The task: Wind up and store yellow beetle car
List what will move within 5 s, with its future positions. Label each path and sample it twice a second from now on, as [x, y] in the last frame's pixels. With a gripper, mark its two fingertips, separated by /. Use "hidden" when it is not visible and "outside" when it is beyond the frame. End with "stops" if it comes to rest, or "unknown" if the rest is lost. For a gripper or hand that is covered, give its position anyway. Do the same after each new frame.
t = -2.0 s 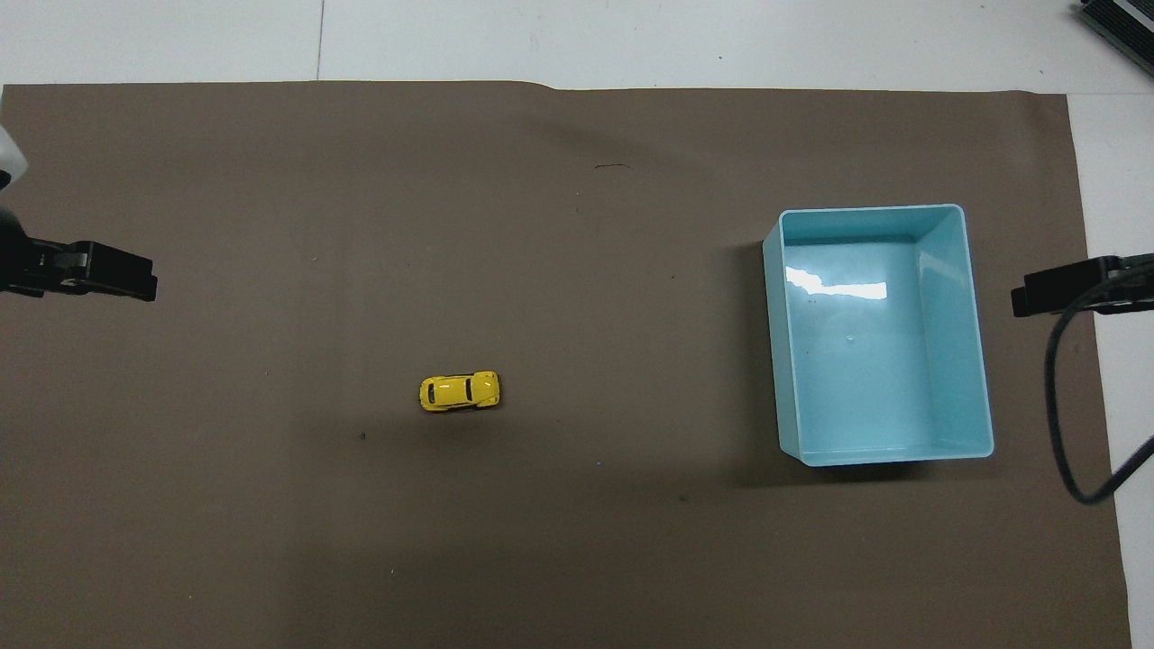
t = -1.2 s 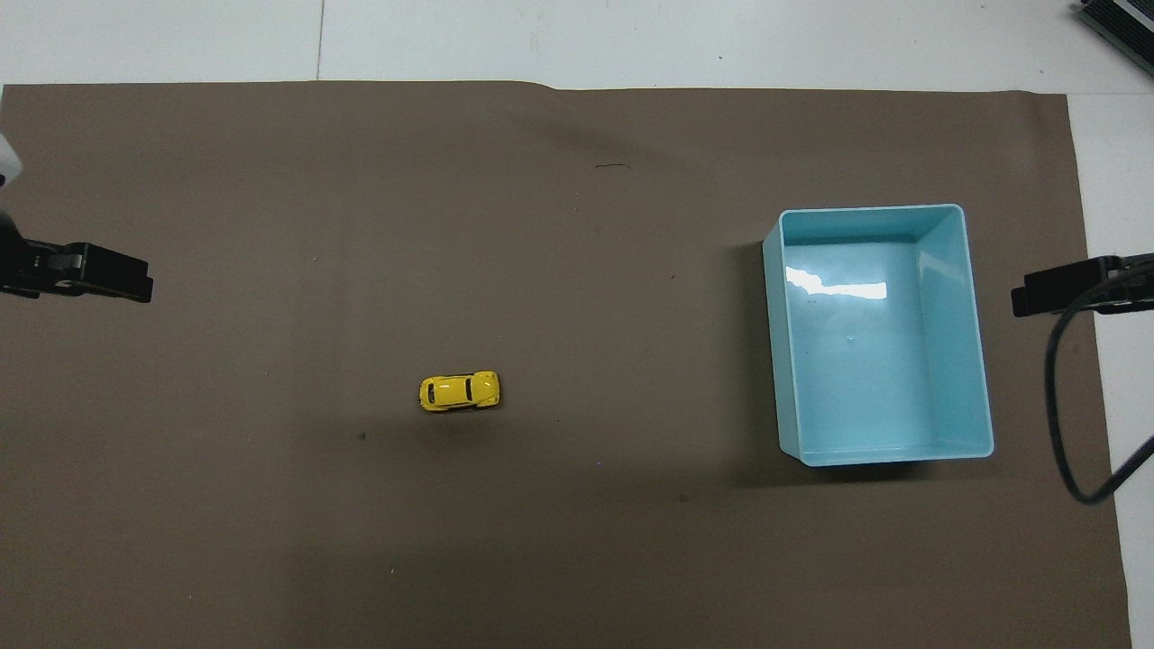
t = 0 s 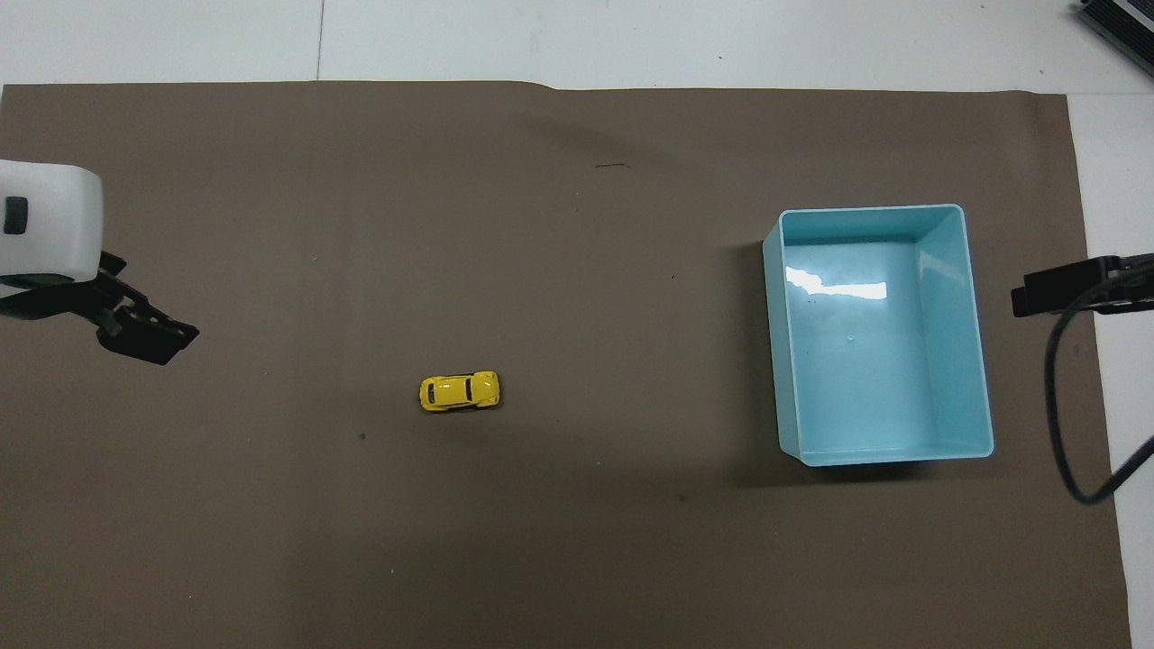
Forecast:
yellow beetle toy car: [460, 391] [460, 391] [460, 391] [460, 391] [460, 391] [460, 391] [460, 392] [436, 391] [401, 384] [372, 379] [358, 375]
robot's left gripper: [180, 332]/[109, 270] [217, 335]/[193, 255] [310, 339]/[304, 261] [402, 375]/[403, 306] [447, 409]/[443, 344] [458, 424]/[450, 368] [456, 408]/[453, 381] [436, 403]/[436, 375] [395, 394]/[396, 367] [358, 386]/[359, 358] [339, 382]/[340, 355]

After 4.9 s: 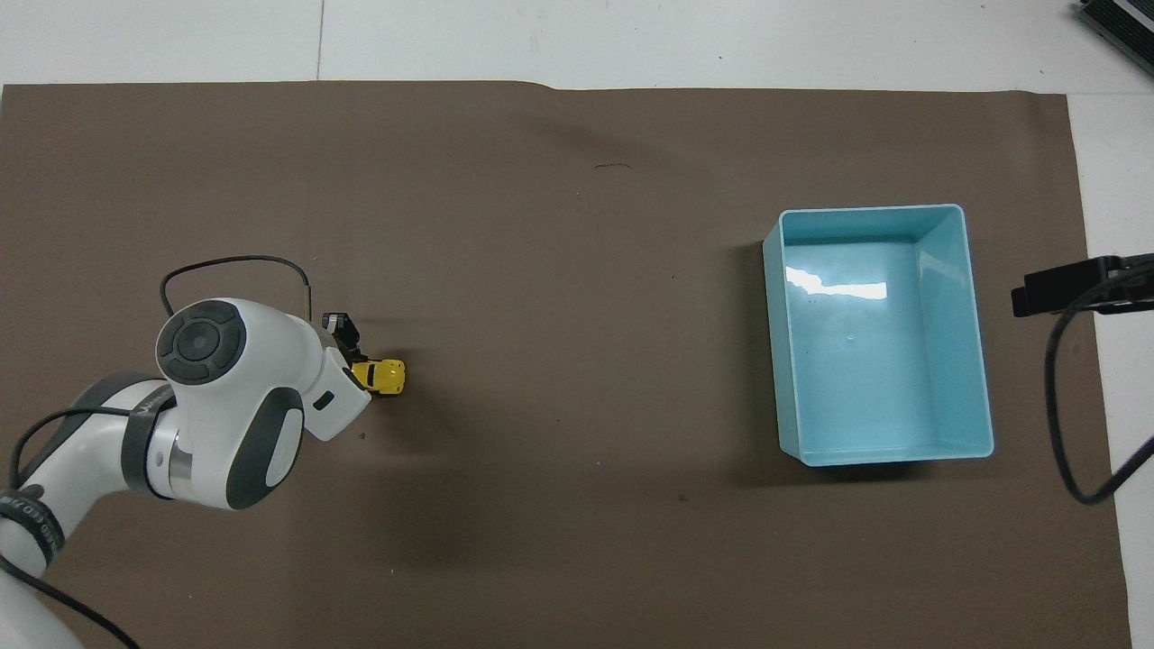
yellow beetle toy car: [364, 377] [339, 371] [432, 373] [671, 375] [717, 373] [729, 373] stops
robot's left gripper: [344, 383]/[345, 356] [330, 382]/[331, 352] [324, 372]/[314, 307] [313, 332]/[262, 282] [194, 288]/[116, 268] [122, 292]/[23, 280] [102, 304]/outside [107, 315]/outside [90, 315]/outside stops
robot's right gripper: [1135, 297]/[1023, 302] [1135, 297]/[1023, 302] [1135, 297]/[1023, 302] [1135, 297]/[1023, 302] [1135, 297]/[1023, 302] [1134, 298]/[1022, 303] [1151, 326]/[1037, 335] [1082, 369]/[990, 420] [939, 322]/[905, 412] [813, 313]/[805, 398] [772, 321]/[769, 396]

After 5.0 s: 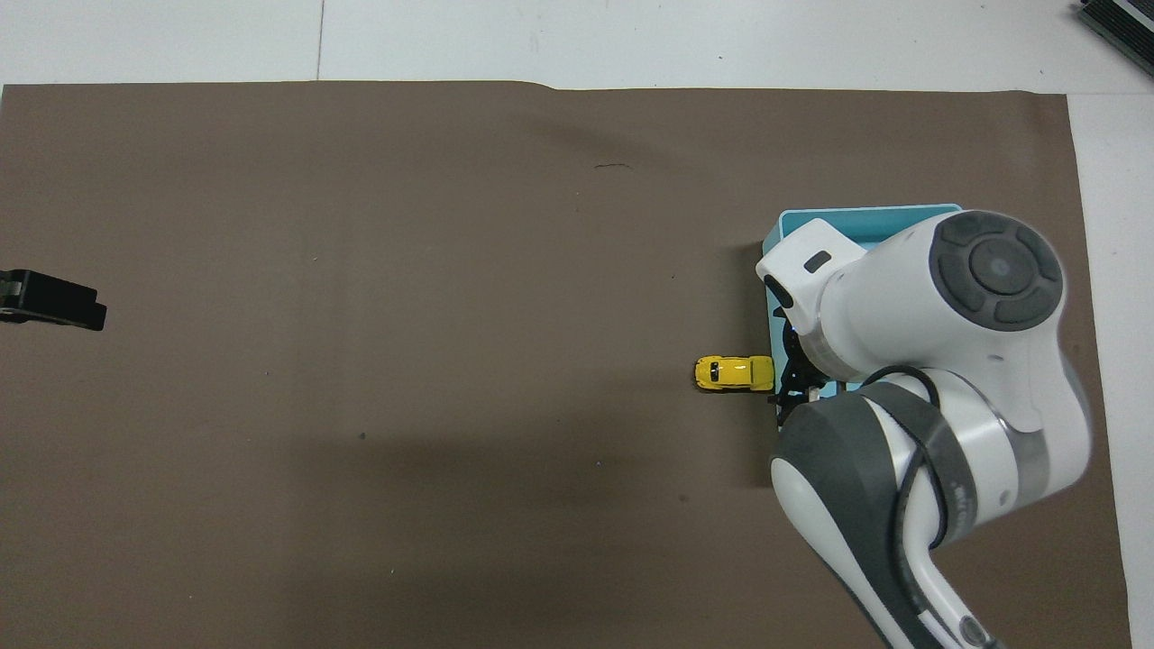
yellow beetle toy car: [734, 373] [734, 373] [735, 373] [731, 365] [721, 347] [717, 334] [750, 322] [823, 309] [861, 308] [867, 329] [850, 341]
robot's right gripper: [771, 322]/[768, 396] [734, 337]/[736, 404] [732, 340]/[735, 401] [731, 356]/[733, 384] [715, 327]/[716, 356] [713, 315]/[714, 344] [720, 306]/[721, 337] [823, 290]/[825, 323] [862, 296]/[866, 328] [862, 316]/[866, 346] [849, 324]/[853, 353]

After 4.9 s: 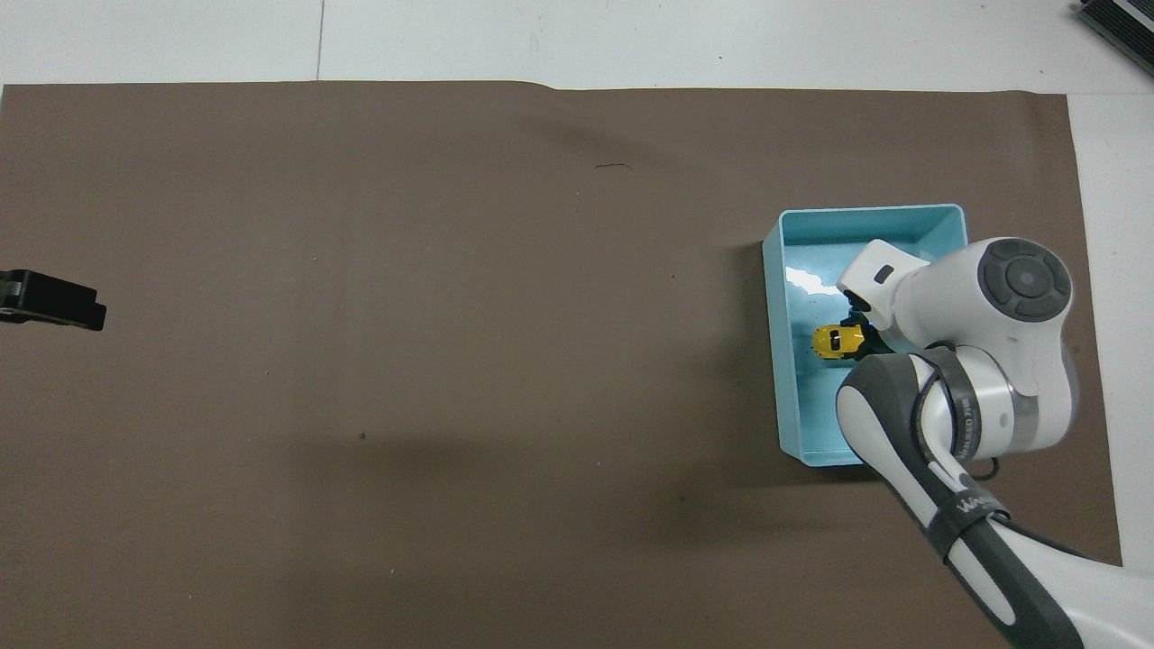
robot's right gripper: [850, 323]/[854, 353] [843, 316]/[849, 358] [861, 275]/[866, 344] [918, 233]/[885, 306] [988, 237]/[921, 295] [1007, 252]/[925, 284] [1065, 288]/[966, 287] [1088, 283]/[986, 281] [1101, 297]/[998, 294] [1100, 296]/[997, 293] [1110, 300]/[1007, 295]

